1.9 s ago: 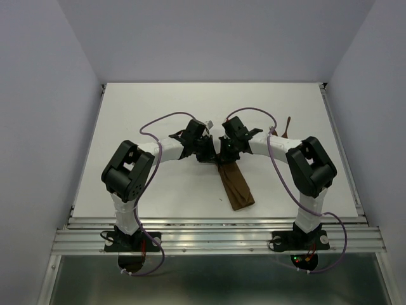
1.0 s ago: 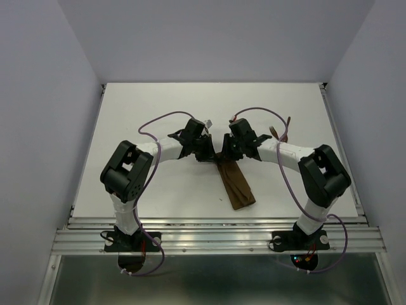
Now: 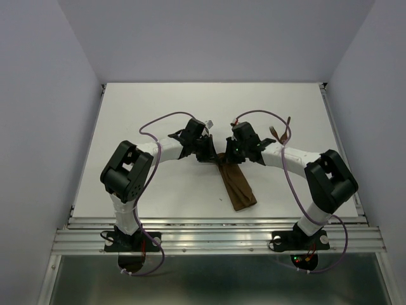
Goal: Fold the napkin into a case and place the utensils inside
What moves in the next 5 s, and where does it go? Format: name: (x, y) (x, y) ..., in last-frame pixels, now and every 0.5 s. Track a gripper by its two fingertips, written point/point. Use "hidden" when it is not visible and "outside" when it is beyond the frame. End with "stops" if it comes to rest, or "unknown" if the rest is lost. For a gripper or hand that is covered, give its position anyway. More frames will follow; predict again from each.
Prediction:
robot's right gripper: (222, 162)/(222, 162) (217, 161)/(217, 161) (217, 161)/(217, 161) (220, 157)/(221, 157) (223, 167)/(227, 167) (222, 169)/(226, 169) (223, 170)/(223, 170) (223, 169)/(223, 169) (221, 167)/(221, 167) stops

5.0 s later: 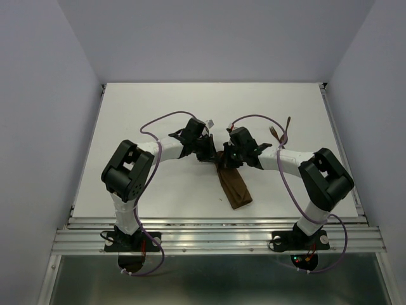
robot's left gripper: (220, 161)/(220, 161) (219, 161)/(219, 161) (215, 160)/(220, 159) (216, 160)/(217, 160) (213, 154)/(221, 154) (217, 157)/(220, 158) (217, 159)/(217, 159) (218, 160)/(218, 160) (218, 159)/(218, 159) (220, 159)/(220, 159) (221, 159)/(221, 159)
robot's right gripper: (219, 166)/(219, 166) (218, 165)/(218, 165) (217, 165)/(219, 165) (218, 157)/(223, 157) (231, 160)/(231, 160) (231, 161)/(231, 161) (229, 161)/(229, 161) (218, 161)/(218, 161) (215, 159)/(215, 159) (219, 158)/(219, 158) (227, 166)/(227, 166)

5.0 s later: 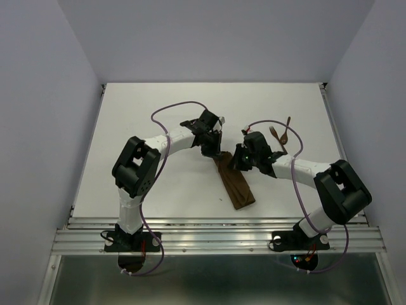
brown cloth napkin: (234, 180) (227, 180) (226, 177) (225, 173) stops
robot's left gripper: (221, 159)/(221, 159) (223, 158)/(223, 158) (219, 156)/(227, 156) (208, 139)/(217, 139) (182, 140)/(186, 139) (208, 179)/(208, 179) (210, 187)/(210, 187) (214, 189)/(214, 189) (217, 190)/(217, 190) stops
robot's right gripper: (227, 167)/(227, 167) (220, 169)/(220, 169) (221, 165)/(221, 165) (222, 159)/(223, 159) (217, 172)/(223, 171) (223, 181)/(230, 180) (221, 182)/(227, 181) (223, 184)/(223, 184) (220, 180)/(220, 180) (218, 178)/(218, 178) (216, 180)/(216, 180)

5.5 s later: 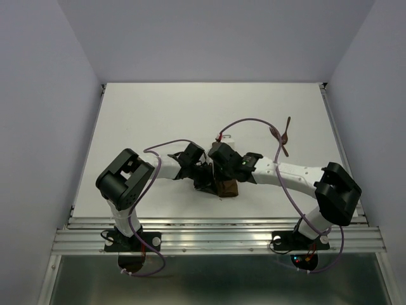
robot's left gripper: (218, 193)/(218, 193) (218, 194)/(218, 194) (218, 194)/(218, 194) (218, 195)/(218, 195) (219, 196)/(219, 196) (212, 199)/(212, 199) (219, 184)/(219, 184) (223, 187)/(223, 187) (225, 193)/(225, 193) (220, 193)/(220, 193) (213, 192)/(213, 192)
robot's right gripper: (215, 175)/(218, 174) (232, 186)/(234, 186) (228, 190)/(232, 189) (222, 191)/(226, 190) (224, 189)/(228, 189) (230, 187)/(233, 186) (233, 189)/(235, 188) (234, 192)/(234, 191) (231, 191)/(231, 191) (230, 189)/(231, 189) (223, 183)/(227, 183)

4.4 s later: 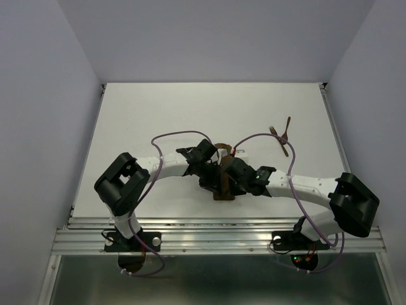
robot's left gripper: (221, 194)/(221, 194) (217, 192)/(217, 192) (214, 193)/(214, 193) (215, 195)/(215, 195) (216, 195)/(216, 195) (217, 195)/(217, 195) (218, 195)/(218, 195) (217, 196)/(217, 196) (212, 189)/(212, 189) (216, 170)/(216, 170) (217, 174)/(217, 174)
robot's right gripper: (230, 189)/(231, 189) (225, 184)/(228, 184) (217, 185)/(225, 183) (217, 188)/(224, 186) (221, 187)/(221, 187) (221, 185)/(221, 185) (216, 182)/(216, 182) (217, 186)/(217, 186) (217, 186)/(217, 186) (218, 183)/(220, 182) (223, 193)/(223, 193)

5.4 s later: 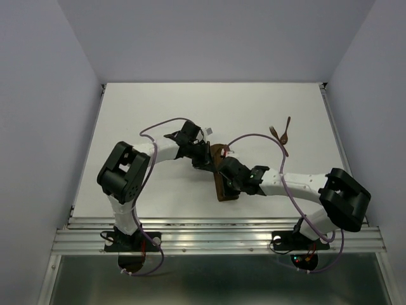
brown cloth napkin: (224, 172) (224, 172) (224, 172) (221, 170) (204, 168) (184, 168) (178, 168) (184, 167) (187, 166) stops
robot's left gripper: (217, 171)/(217, 171) (198, 151)/(198, 151) (181, 152)/(181, 152) (182, 155)/(182, 155) (166, 149)/(166, 149) (149, 144)/(149, 144) (150, 144)/(150, 144) (152, 143)/(152, 143) (172, 153)/(172, 153) (180, 146)/(180, 146) (188, 145)/(188, 145)
robot's right gripper: (222, 191)/(223, 191) (213, 174)/(220, 173) (214, 178)/(224, 175) (217, 174)/(218, 174) (201, 172)/(202, 172) (177, 172)/(177, 172) (178, 169)/(178, 169) (184, 168)/(184, 168) (188, 168)/(188, 169) (189, 168)/(197, 169) (205, 164)/(206, 164)

